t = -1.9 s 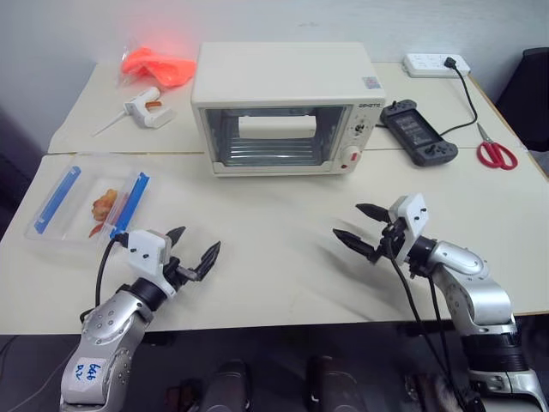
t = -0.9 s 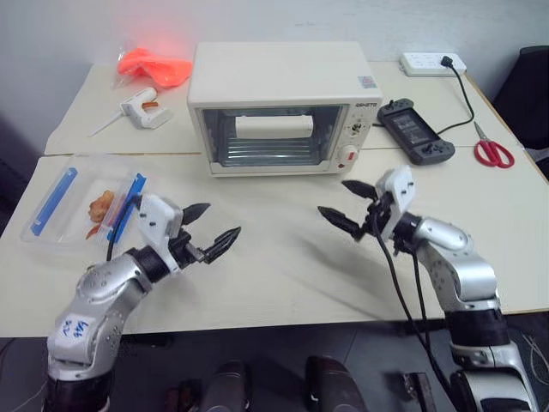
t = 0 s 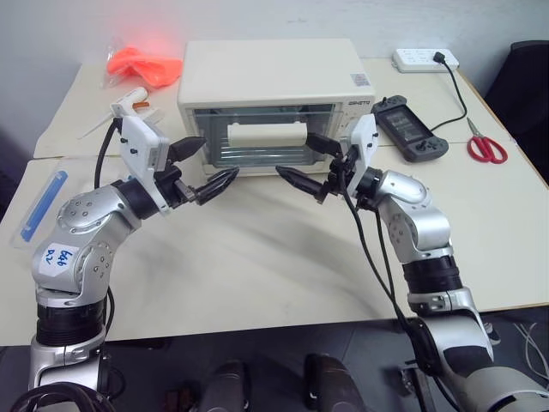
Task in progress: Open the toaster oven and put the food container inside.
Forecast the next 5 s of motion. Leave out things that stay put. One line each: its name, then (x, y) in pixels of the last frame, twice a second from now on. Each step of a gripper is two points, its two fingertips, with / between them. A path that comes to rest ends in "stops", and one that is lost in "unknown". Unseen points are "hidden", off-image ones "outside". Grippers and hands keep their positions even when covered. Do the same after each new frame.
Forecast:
clear food container with blue clips: (76, 207) (76, 207) (80, 205) (86, 202) (95, 199) (92, 200) (91, 201) (94, 199) (100, 200) (94, 199) (191, 193)
glass toaster oven door with white handle: (266, 139) (267, 151) (270, 152) (276, 172) (281, 198) (278, 203) stops
left gripper: (206, 139)/(239, 168) (210, 103)/(222, 114) (208, 116)/(212, 121) (221, 151)/(225, 156) (236, 191)/(239, 195) (186, 171)/(210, 185) (77, 200)/(93, 213) (77, 214)/(87, 221) (82, 224)/(90, 228) (66, 229)/(73, 234) (145, 200)/(149, 204)
right gripper: (301, 136)/(275, 167) (299, 160)/(273, 188) (294, 165)/(272, 196) (350, 189)/(332, 224) (399, 161)/(378, 197) (388, 152)/(369, 189) (365, 146)/(352, 181) (355, 147)/(345, 186) (362, 152)/(353, 195) (365, 156)/(359, 201) (377, 160)/(368, 203)

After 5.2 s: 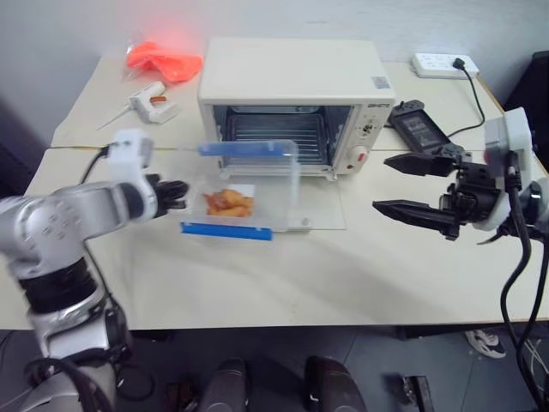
clear food container with blue clips: (240, 190) (298, 188) (278, 182) (274, 183) (277, 181) (273, 152) (266, 133) stops
glass toaster oven door with white handle: (280, 203) (280, 203) (281, 203) (276, 203) (280, 203) (276, 203) (270, 203) (269, 203) (273, 202) (273, 175) (269, 136)
left gripper: (186, 185)/(189, 189) (250, 181)/(251, 186) (243, 175)/(244, 179) (218, 153)/(232, 165) (234, 239)/(237, 242) (248, 178)/(249, 181) (246, 158)/(247, 162) (211, 155)/(219, 173) (169, 144)/(184, 183) (172, 141)/(187, 183) (166, 141)/(183, 181)
right gripper: (383, 161)/(372, 203) (401, 168)/(382, 207) (410, 161)/(389, 199) (376, 194)/(366, 218) (306, 226)/(306, 229) (300, 175)/(300, 179) (309, 147)/(309, 151) (321, 188)/(320, 191) (327, 239)/(326, 242) (326, 190)/(325, 194) (371, 144)/(364, 155)

